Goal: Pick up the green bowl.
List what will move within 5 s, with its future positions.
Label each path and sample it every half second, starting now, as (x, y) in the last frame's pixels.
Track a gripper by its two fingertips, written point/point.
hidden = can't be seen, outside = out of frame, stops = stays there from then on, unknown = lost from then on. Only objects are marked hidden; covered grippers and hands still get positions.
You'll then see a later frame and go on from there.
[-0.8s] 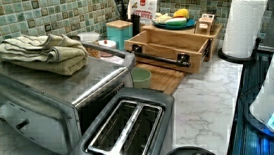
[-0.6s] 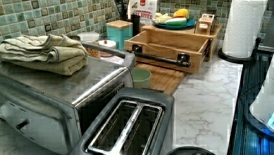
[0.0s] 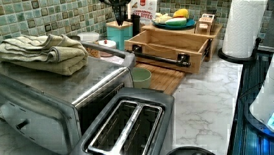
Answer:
black robot gripper: (119, 25)/(121, 25) (135, 40)/(140, 40) (125, 36)/(145, 35) (124, 34)/(148, 33) (122, 46)/(146, 46) (127, 55)/(150, 56) (132, 64)/(153, 66) (136, 74)/(157, 76) (140, 78)/(156, 80) (144, 81)/(153, 82) (149, 84)/(151, 85)

